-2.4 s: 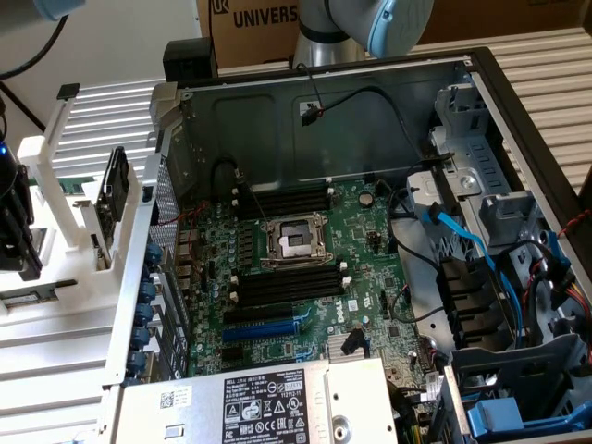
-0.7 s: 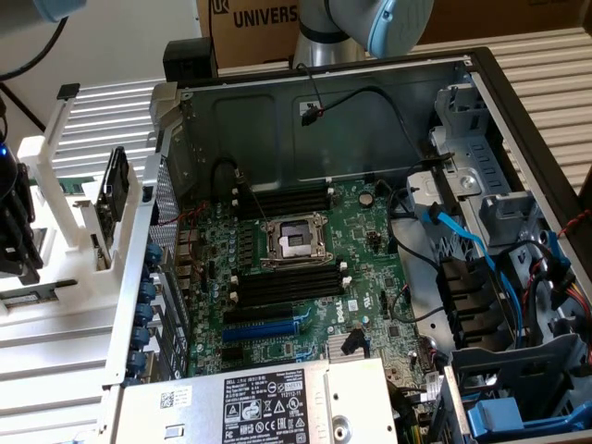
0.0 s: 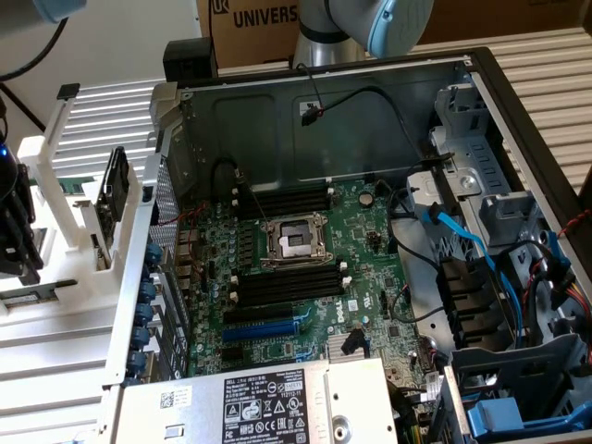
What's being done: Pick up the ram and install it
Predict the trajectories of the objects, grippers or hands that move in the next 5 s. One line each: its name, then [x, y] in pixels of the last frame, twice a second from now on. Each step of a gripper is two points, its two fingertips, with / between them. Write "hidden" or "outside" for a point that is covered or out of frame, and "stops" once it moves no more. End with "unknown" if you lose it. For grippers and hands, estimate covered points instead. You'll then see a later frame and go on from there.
black robot gripper: [31, 284]/[31, 271] [31, 286]/[31, 273] [31, 287]/[31, 274] [31, 287]/[31, 274] [32, 289]/[32, 276] [33, 291]/[33, 278] [33, 294]/[33, 280] [35, 296]/[35, 282] [38, 298]/[38, 284] stops

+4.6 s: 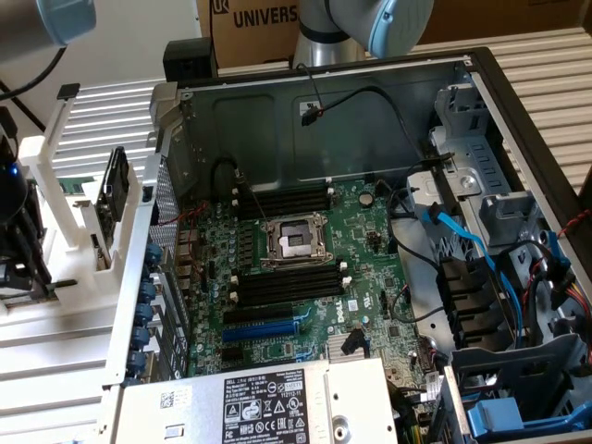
green RAM stick: [26, 295] [26, 295] [26, 295] [26, 295] [25, 297] [25, 297] [25, 297] [23, 292] [20, 285] [16, 278] [11, 271]
black robot gripper: [40, 299]/[40, 286] [40, 299]/[40, 286] [40, 299]/[40, 286] [40, 298]/[40, 286] [39, 294]/[39, 289] [39, 293]/[39, 290] [39, 293]/[39, 290] [36, 289]/[36, 285] [31, 282]/[31, 279] [26, 275]/[26, 271] [21, 267]/[21, 263]

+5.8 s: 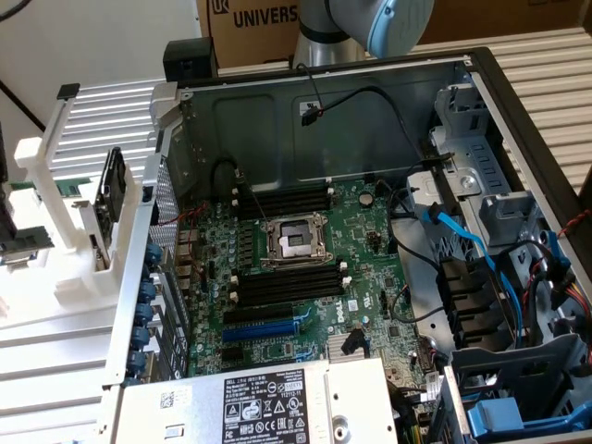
green RAM stick: [2, 245] [2, 225] [2, 206] [2, 185] [2, 174] [2, 164] [2, 155] [2, 148] [2, 149] [9, 145] [21, 140]
black robot gripper: [5, 241]/[5, 237] outside outside outside outside outside outside outside [1, 143]/[1, 140] [17, 139]/[17, 135] [35, 134]/[35, 130]

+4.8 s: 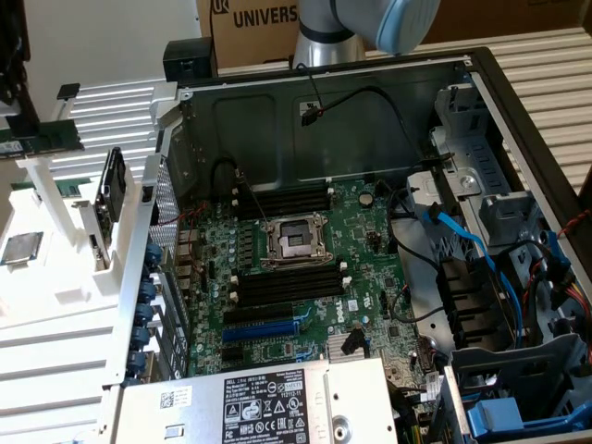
green RAM stick: [13, 142] [32, 138] [51, 133] [70, 128] [91, 125] [114, 123] [142, 122] [182, 124] [224, 135] [250, 143] [253, 148]
black robot gripper: [27, 136]/[27, 132] [46, 131]/[46, 127] [66, 126]/[66, 122] [86, 121]/[86, 118] [107, 118]/[107, 114] [130, 116]/[130, 112] [159, 115]/[159, 111] [201, 117]/[201, 114] [242, 128]/[242, 125] [269, 137]/[269, 133] [272, 142]/[272, 138]

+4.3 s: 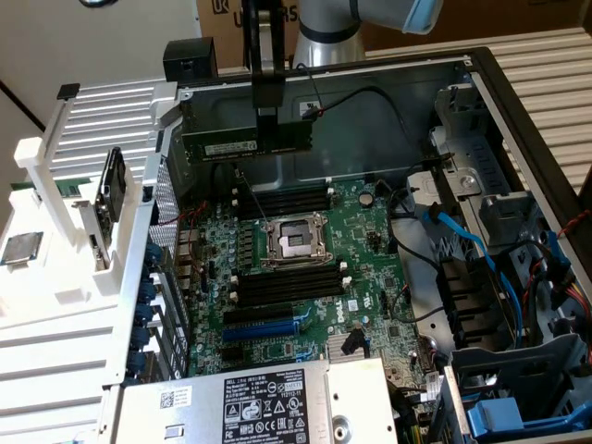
green RAM stick: [249, 142] [252, 146] [255, 151] [259, 156] [262, 161] [264, 162] [265, 162] [267, 163] [269, 164] stops
black robot gripper: [267, 135]/[267, 131] [271, 140]/[271, 136] [274, 145]/[274, 142] [278, 150]/[278, 147] [281, 155]/[281, 152] [283, 156]/[283, 153] [284, 157]/[284, 154] [286, 158]/[286, 154] [287, 159]/[287, 156] stops

